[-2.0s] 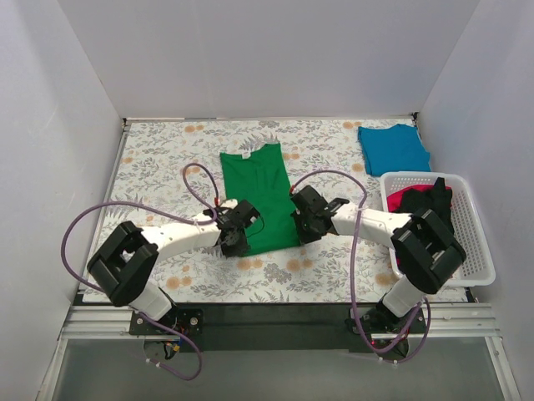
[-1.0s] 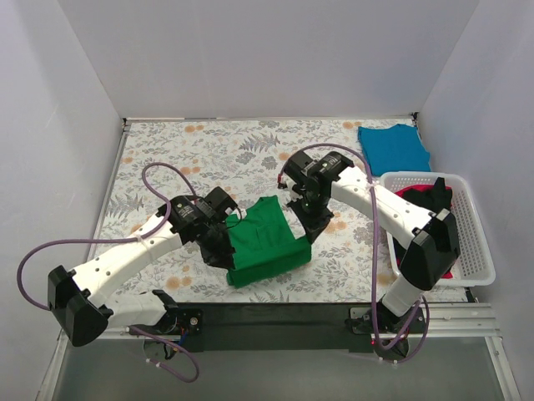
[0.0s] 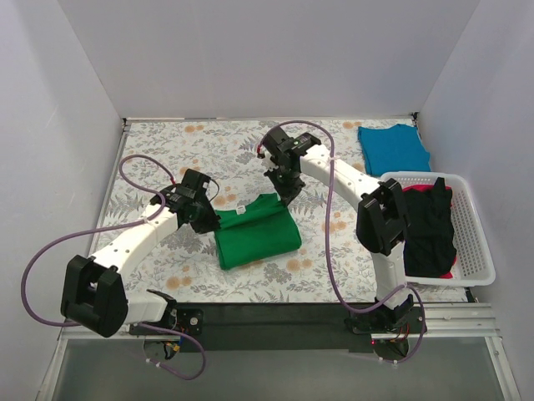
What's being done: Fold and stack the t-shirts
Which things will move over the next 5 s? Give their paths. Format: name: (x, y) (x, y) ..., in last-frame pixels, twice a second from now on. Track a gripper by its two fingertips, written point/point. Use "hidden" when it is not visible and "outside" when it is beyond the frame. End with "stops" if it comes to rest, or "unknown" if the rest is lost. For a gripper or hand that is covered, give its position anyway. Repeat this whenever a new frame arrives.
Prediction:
green t-shirt: (256, 232) (255, 230) (254, 228) (254, 227) (251, 223) stops
robot's left gripper: (217, 228)/(219, 226) (216, 222)/(218, 221) (203, 226)/(221, 214) (222, 216)/(230, 211) (219, 208)/(223, 202) (213, 198)/(227, 185) (229, 248)/(232, 245) (211, 238)/(220, 228) (193, 237)/(210, 224) (207, 218)/(228, 209) (273, 220)/(289, 225)
robot's right gripper: (286, 204)/(286, 204) (284, 199)/(284, 199) (278, 196)/(287, 191) (259, 192)/(265, 188) (266, 193)/(271, 194) (269, 190)/(273, 190) (271, 238)/(274, 239) (256, 228)/(258, 228) (232, 241)/(235, 242) (257, 197)/(265, 197) (319, 185)/(340, 188)

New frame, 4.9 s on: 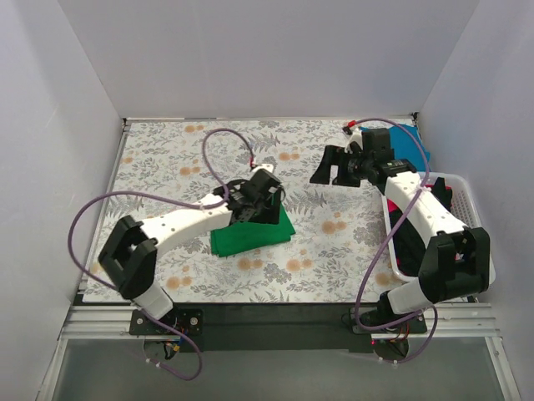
green t-shirt: (248, 221) (248, 221) (248, 221) (248, 221) (248, 221) (251, 218) (272, 189) (315, 152) (342, 147) (364, 140) (382, 132)
robot's left gripper: (256, 216)/(275, 217) (281, 226)/(294, 233) (283, 237)/(289, 241) (283, 237)/(285, 238) (285, 233)/(287, 234) (284, 233)/(290, 235) (233, 197)/(258, 192) (185, 237)/(207, 219) (183, 246)/(206, 226) stops
robot's right gripper: (310, 180)/(330, 182) (326, 194)/(346, 198) (322, 204)/(342, 210) (298, 212)/(314, 219) (270, 224)/(283, 229) (269, 229)/(269, 229) (288, 190)/(288, 190) (334, 151)/(335, 151) (366, 143)/(366, 142) (385, 136)/(385, 136) (401, 132)/(401, 132)

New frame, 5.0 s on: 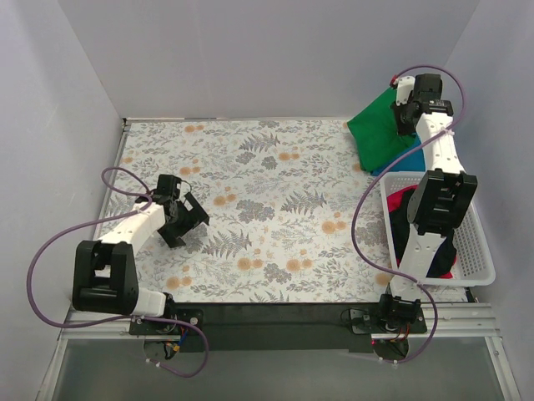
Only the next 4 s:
green t-shirt: (381, 131) (387, 139) (393, 146) (399, 145) (406, 146) stops
robot's left gripper: (185, 243)/(208, 224) (185, 242)/(208, 224) (185, 243)/(209, 225) (186, 243)/(209, 224) (186, 243)/(209, 224) (182, 230)/(206, 212) (175, 209)/(204, 195) (182, 221)/(212, 209) (186, 225)/(215, 214)
robot's right gripper: (399, 132)/(400, 132) (405, 141)/(406, 141) (417, 147)/(418, 146) (424, 146)/(428, 145) (421, 144)/(442, 140) (396, 130)/(426, 125) (406, 147)/(444, 151) (405, 216)/(441, 222) (402, 223)/(437, 230)

